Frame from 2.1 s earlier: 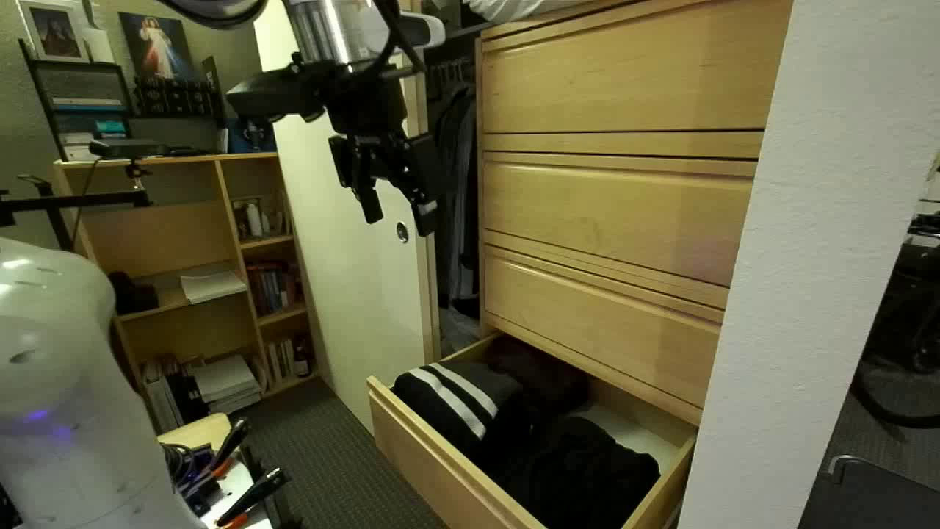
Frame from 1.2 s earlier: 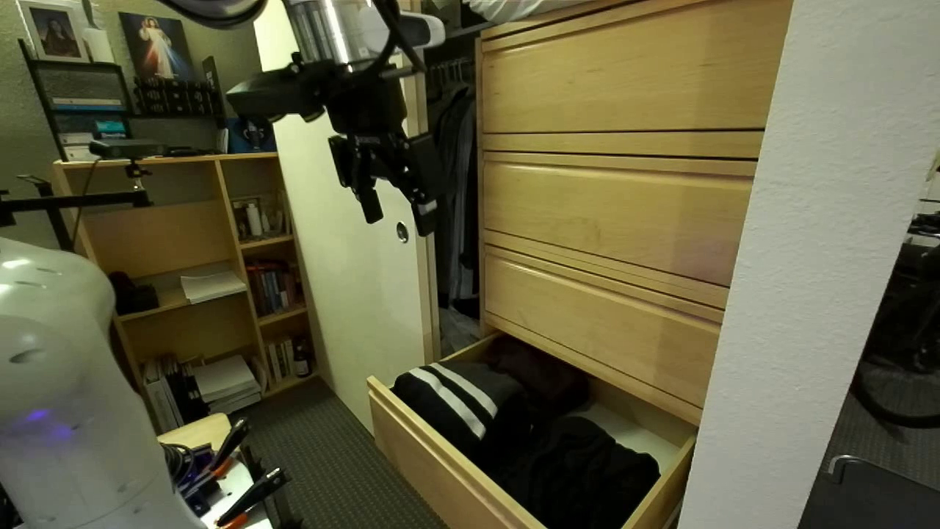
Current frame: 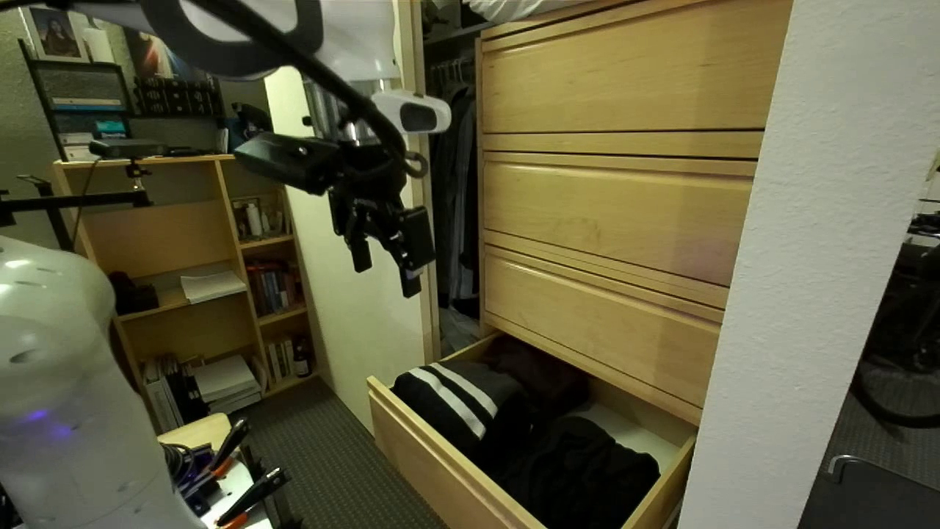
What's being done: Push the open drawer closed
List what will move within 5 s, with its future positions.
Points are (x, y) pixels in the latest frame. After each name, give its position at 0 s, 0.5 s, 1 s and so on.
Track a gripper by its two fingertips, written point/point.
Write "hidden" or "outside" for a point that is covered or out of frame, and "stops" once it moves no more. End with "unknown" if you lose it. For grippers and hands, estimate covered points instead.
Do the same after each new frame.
gripper: (410, 295)/(367, 272) (422, 343)/(378, 317) (446, 380)/(399, 356) (474, 405)/(424, 382) (492, 424)/(441, 405) (501, 447)/(449, 430) (505, 491)/(452, 470) outside/(454, 505) outside/(454, 505) (479, 521)/(427, 500) (439, 489)/(392, 478)

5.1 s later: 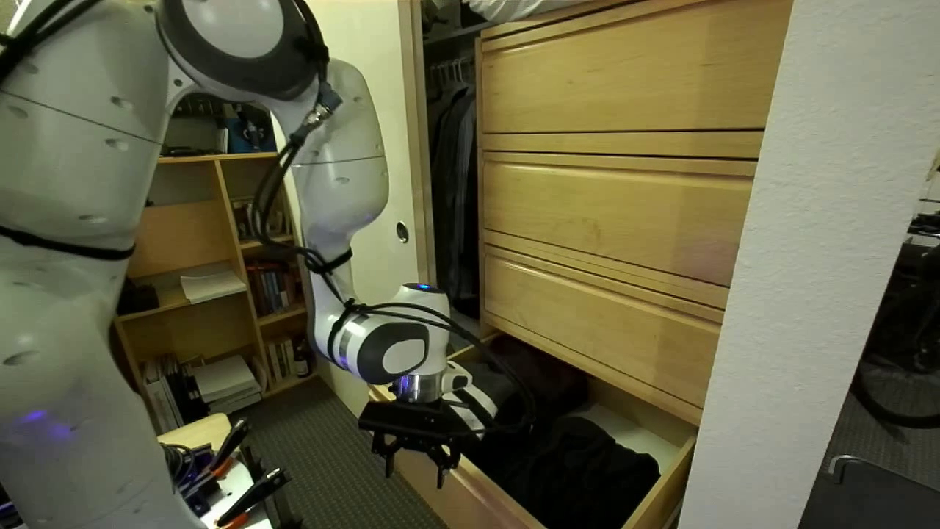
wooden drawer: (529, 441) (529, 441) (529, 441) (532, 441) (547, 439) (560, 436) (570, 432) (576, 429) (579, 427) (583, 426) (586, 423)
gripper: (438, 486)/(391, 476) (437, 470)/(392, 469) (436, 476)/(392, 476) (441, 477)/(397, 482) (466, 461)/(425, 467) (497, 440)/(460, 448) (515, 427)/(479, 434) (528, 422)/(494, 428) (538, 417)/(505, 422) (543, 407)/(511, 414) (554, 396)/(523, 405)

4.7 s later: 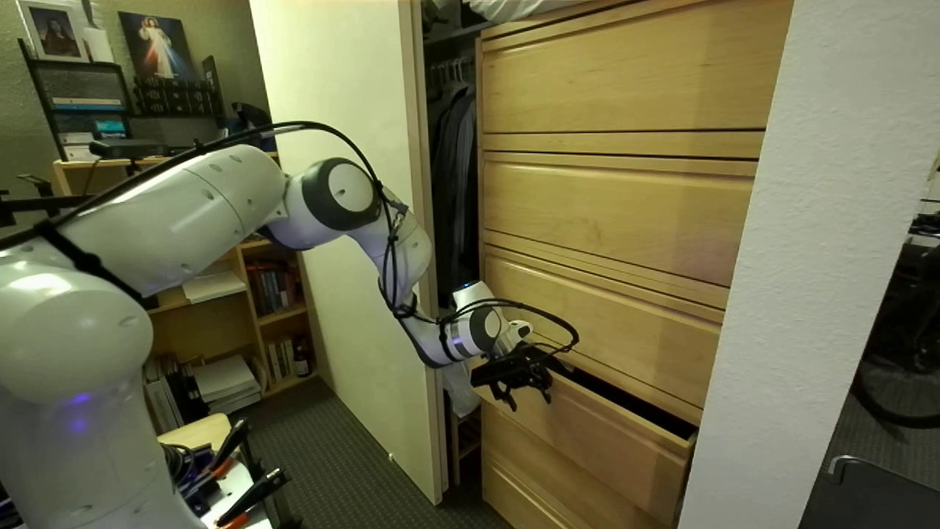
gripper: (548, 402)/(516, 409) (554, 399)/(523, 408) (510, 449)/(475, 450) (479, 469)/(440, 463) (436, 473)/(393, 462) (444, 432)/(400, 424) (461, 394)/(416, 388) (459, 377)/(415, 370) (447, 376)/(402, 366) (431, 381)/(385, 368) (430, 372)/(385, 359)

